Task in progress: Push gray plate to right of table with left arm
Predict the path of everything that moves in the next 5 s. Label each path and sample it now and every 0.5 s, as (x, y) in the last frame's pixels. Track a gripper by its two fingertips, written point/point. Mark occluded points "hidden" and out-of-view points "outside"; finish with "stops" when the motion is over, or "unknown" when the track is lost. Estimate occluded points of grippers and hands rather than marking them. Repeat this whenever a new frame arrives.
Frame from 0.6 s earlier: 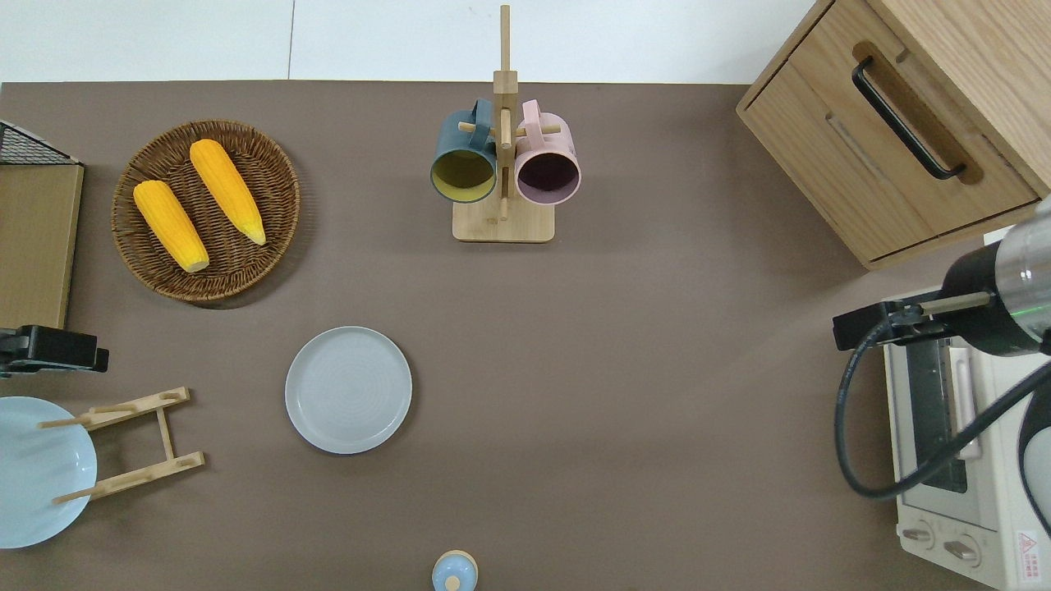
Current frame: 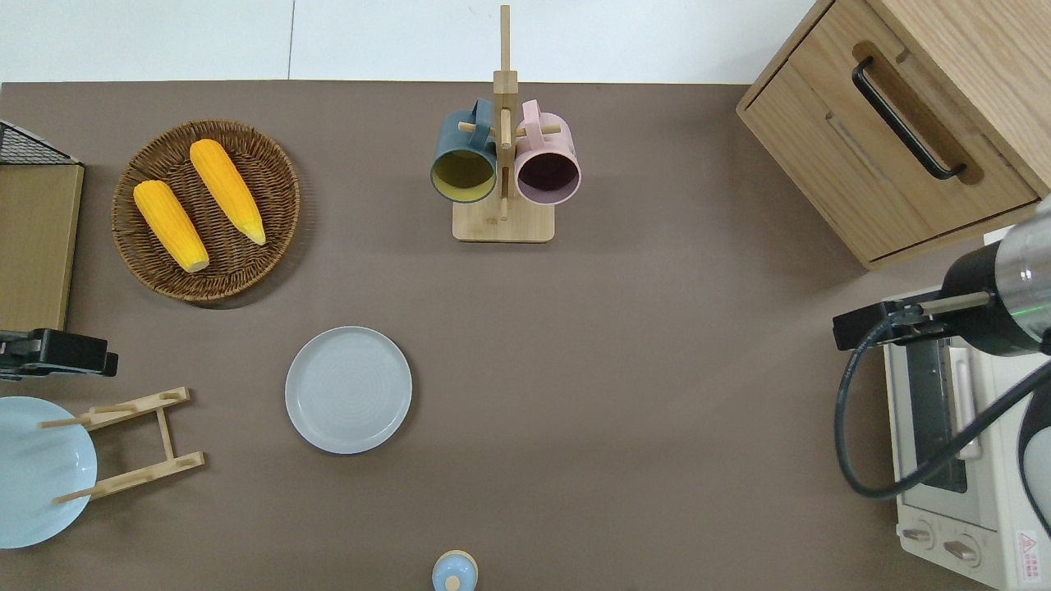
gray plate: (348, 389) (348, 389) (348, 389) (348, 389) (348, 389) (348, 389) (352, 390) (366, 393) (440, 391) (543, 386) (646, 381)
robot's left gripper: (113, 366)/(25, 371) (155, 354)/(74, 358) (244, 343)/(173, 348) (291, 370)/(229, 375) (310, 393)/(252, 397) (317, 403)/(262, 407) (303, 403)/(284, 404) (299, 401)/(293, 401) (377, 398)/(375, 398) (485, 396)/(482, 397) (595, 399)/(593, 400)

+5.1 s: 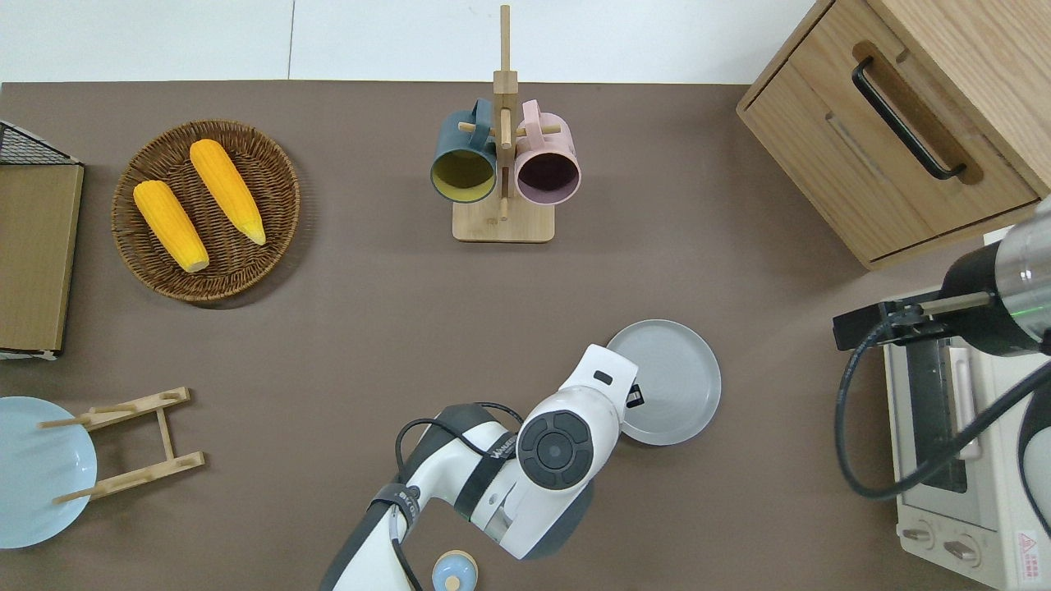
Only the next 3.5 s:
gray plate: (660, 381) (680, 383) stops
robot's left gripper: (604, 399)/(602, 400) (639, 399)/(619, 405) (627, 388)/(570, 404) (537, 386)/(476, 393) (416, 370)/(350, 375) (307, 357)/(233, 361) (204, 357)/(125, 356) (155, 336)/(68, 332)

